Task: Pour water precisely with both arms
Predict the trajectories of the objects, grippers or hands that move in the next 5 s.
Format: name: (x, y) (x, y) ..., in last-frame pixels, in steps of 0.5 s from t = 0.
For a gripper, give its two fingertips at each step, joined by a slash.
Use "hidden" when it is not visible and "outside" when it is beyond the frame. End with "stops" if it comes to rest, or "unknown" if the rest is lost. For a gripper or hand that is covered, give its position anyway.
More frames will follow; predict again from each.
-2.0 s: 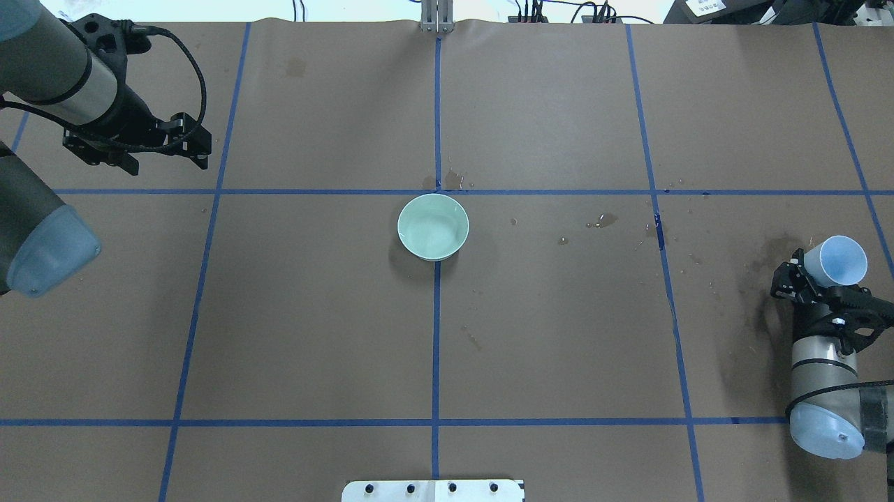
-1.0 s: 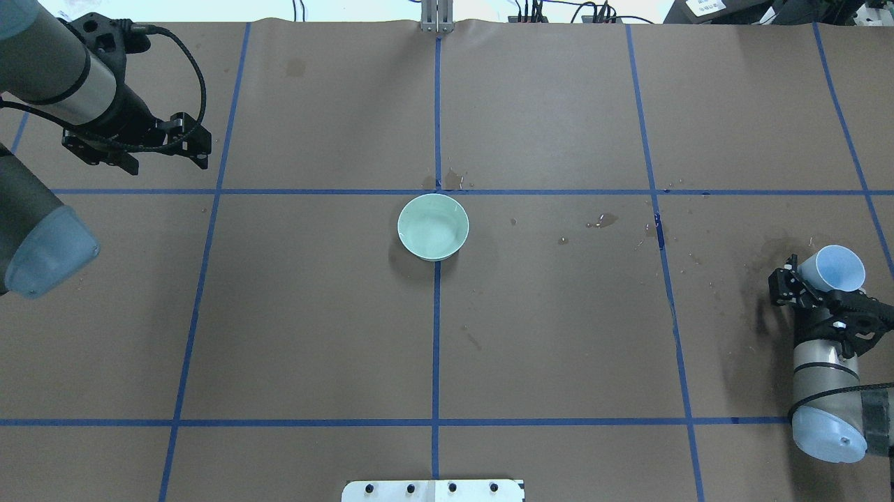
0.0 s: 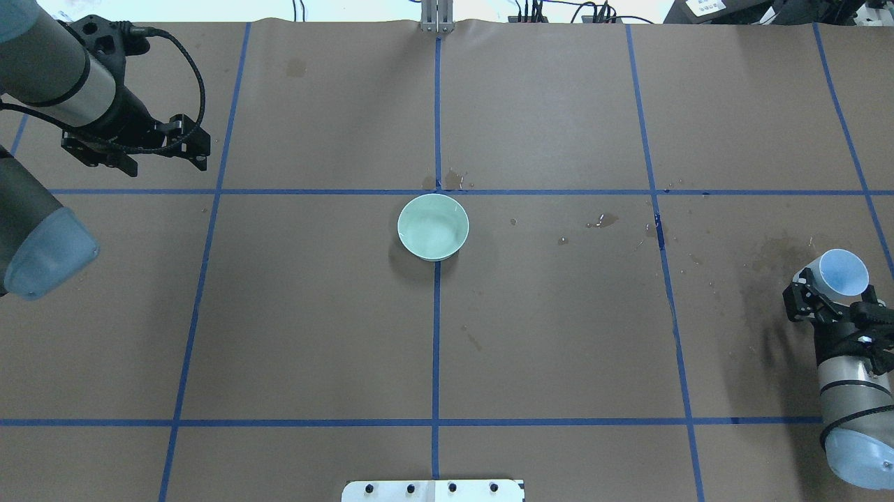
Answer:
robot's left gripper: (138, 169)/(202, 165) (137, 170)/(201, 166) (136, 170)/(200, 166) (136, 170)/(200, 165) (161, 179)/(224, 174) (249, 196)/(306, 185) (305, 209)/(357, 196) (353, 226)/(401, 212) (379, 236)/(426, 223) (386, 240)/(425, 229) (389, 240)/(419, 232)
robot's right gripper: (807, 270)/(865, 285) (797, 278)/(856, 293) (799, 284)/(859, 298) (799, 272)/(865, 282) (820, 232)/outside (831, 198)/outside (843, 173)/outside (839, 173)/outside (845, 174)/outside (847, 178)/outside (850, 178)/outside

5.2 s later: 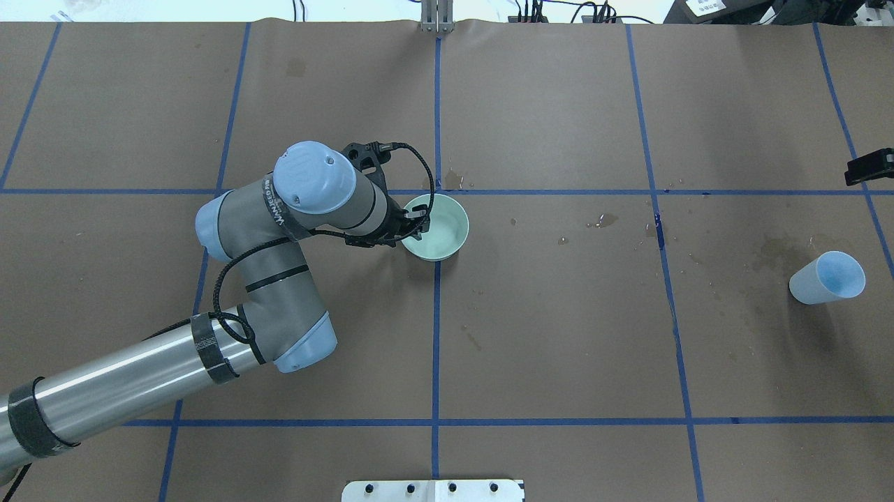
pale green bowl: (433, 227) (434, 227) (440, 226) (436, 215) (412, 206) (298, 206) (182, 215) (135, 243) (111, 259) (102, 266) (104, 265)
robot's left gripper: (393, 240)/(418, 233) (399, 237)/(420, 232) (408, 234)/(410, 234) (405, 226)/(406, 225) (381, 211)/(382, 211) (270, 207)/(271, 207) (150, 213)/(151, 213) (100, 240)/(100, 240) (83, 255)/(84, 255) (68, 266)/(69, 266) (74, 263)/(75, 263)
robot's right gripper: (850, 179)/outside (850, 179)/outside (845, 174)/outside (843, 173)/outside (843, 174)/outside (841, 177)/outside (851, 179)/outside (874, 180)/outside (879, 184)/outside stops

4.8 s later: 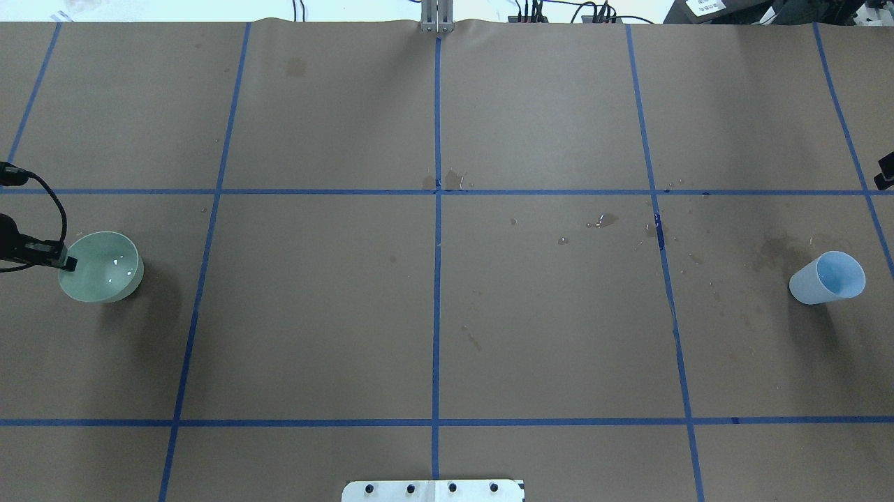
robot's left gripper: (70, 265)/(71, 265) (78, 262)/(79, 262) (79, 261)/(83, 261) (59, 260)/(96, 260) (38, 243)/(85, 243) outside/(9, 177) outside outside outside outside outside
robot's right gripper: (880, 184)/outside (880, 184)/outside (880, 184)/outside (880, 184)/outside (881, 187)/outside outside outside outside outside outside outside

